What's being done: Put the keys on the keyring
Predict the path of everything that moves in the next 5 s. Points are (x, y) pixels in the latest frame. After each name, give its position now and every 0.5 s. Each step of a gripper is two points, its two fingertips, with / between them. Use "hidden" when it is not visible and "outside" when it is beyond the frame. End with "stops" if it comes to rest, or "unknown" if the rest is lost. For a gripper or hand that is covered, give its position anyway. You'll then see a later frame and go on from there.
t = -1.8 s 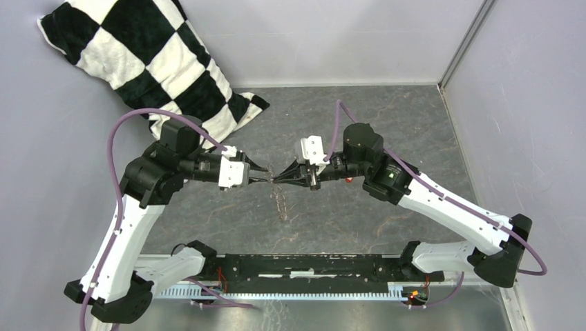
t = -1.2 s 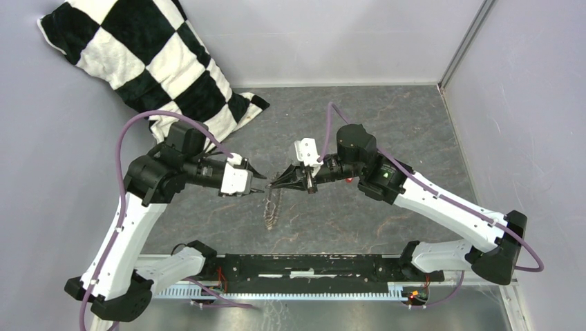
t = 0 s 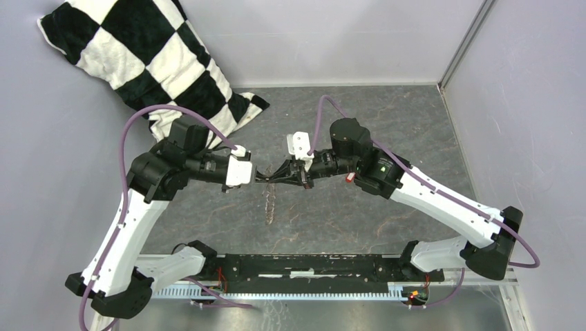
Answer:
large metal keyring with small rings: (271, 195) (276, 189) (283, 185) (276, 198) (270, 206) (284, 195) (279, 201) (277, 205) stops
robot's left gripper: (268, 180)/(268, 180) (267, 183)/(267, 183) (277, 170)/(277, 170) (269, 179)/(269, 179) (268, 186)/(268, 186) (280, 191)/(280, 191) (277, 195)/(277, 195) stops
robot's right gripper: (269, 180)/(269, 180) (270, 180)/(269, 170) (313, 156)/(322, 140) (313, 154)/(322, 139) (314, 145)/(328, 135) (362, 181)/(376, 181) (353, 166)/(361, 167) (345, 162)/(345, 162) (339, 156)/(349, 154) (345, 179)/(358, 177) (339, 171)/(350, 170)

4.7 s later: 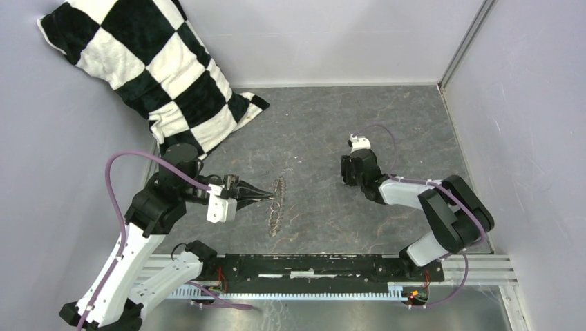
key with red tag: hidden hidden hidden hidden (336, 173) (337, 171) (338, 170) (338, 169) (337, 169) (332, 169) (316, 172)
robot's right gripper: (343, 174)/(355, 172) (334, 171)/(344, 169) (336, 161)/(343, 158) (335, 169)/(340, 164) (337, 174)/(340, 170) (338, 169)/(338, 169) (334, 164)/(335, 163) (339, 169)/(344, 163) (339, 165)/(340, 163) (334, 160)/(334, 160) (320, 161)/(320, 161)

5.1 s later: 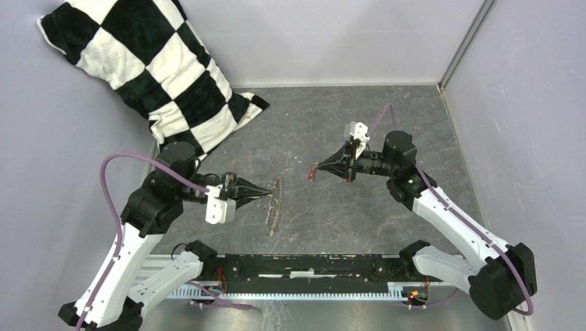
large metal keyring with small rings: (275, 206) (274, 208) (272, 214) (271, 217) (272, 215) (275, 214) (275, 216) (277, 218) (278, 226) (279, 229) (276, 233)
key with red tag: (313, 172) (302, 187) (294, 199) (288, 208) (289, 197) (297, 172) (292, 167) (286, 185) (286, 198) (280, 198) (289, 201)
robot's left gripper: (272, 193)/(272, 193) (269, 196)/(269, 196) (267, 202)/(267, 202) (269, 204)/(269, 204) (270, 200)/(270, 200) (274, 193)/(274, 193) (272, 203)/(272, 203) (278, 205)/(278, 205) (278, 207)/(278, 207) stops
robot's right gripper: (318, 166)/(318, 166) (301, 185)/(301, 185) (289, 204)/(289, 204) (289, 206)/(289, 206) (293, 192)/(293, 192) (304, 157)/(304, 157) (295, 159)/(295, 159) (283, 186)/(283, 186) (292, 198)/(292, 198) (286, 202)/(286, 202) (289, 207)/(289, 207)

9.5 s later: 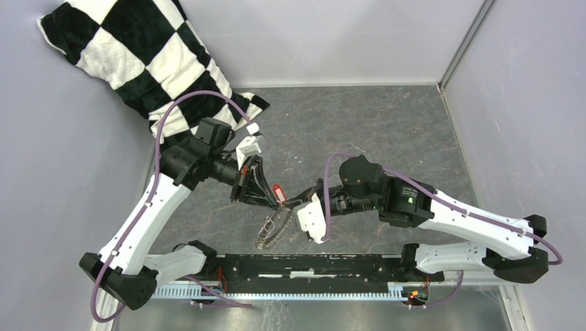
key with red tag: (280, 196) (283, 194) (283, 194) (286, 195) (291, 203) (296, 213) (298, 218) (292, 219) (289, 219) (292, 220) (295, 223)
robot's left gripper: (278, 206)/(278, 206) (282, 204)/(282, 204) (284, 206)/(284, 206) (286, 207)/(286, 207) (283, 209)/(283, 209) (282, 212)/(282, 212) (282, 213)/(282, 213) (280, 214)/(280, 214) (280, 215)/(280, 215) (278, 223)/(278, 223) (280, 222)/(280, 222)
robot's right gripper: (284, 204)/(284, 204) (287, 202)/(287, 202) (290, 202)/(290, 202) (287, 200)/(287, 200) (302, 194)/(302, 194) (310, 204)/(310, 204) (297, 210)/(297, 210) (291, 213)/(291, 213) (289, 213)/(289, 213) (292, 212)/(292, 212) (292, 218)/(292, 218)

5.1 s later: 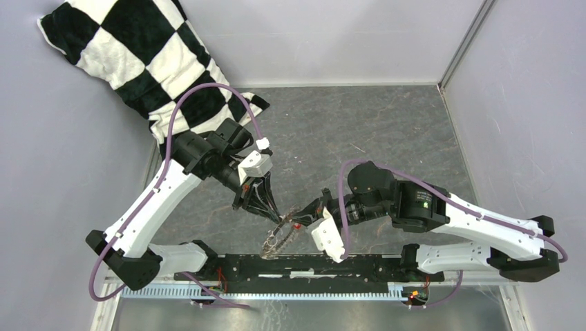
key with red tag: (296, 224) (294, 224) (294, 223) (294, 220) (296, 217) (297, 219) (297, 217) (297, 217) (297, 217) (297, 218) (299, 208)
robot's right gripper: (291, 219)/(291, 219) (290, 219)/(290, 219) (290, 215)/(290, 215) (291, 213)/(291, 213) (292, 211)/(292, 211) (293, 214)/(293, 214) (293, 210)/(293, 210) (294, 210)/(294, 210) (293, 212)/(293, 212) (293, 212)/(293, 212) (299, 205)/(299, 205)

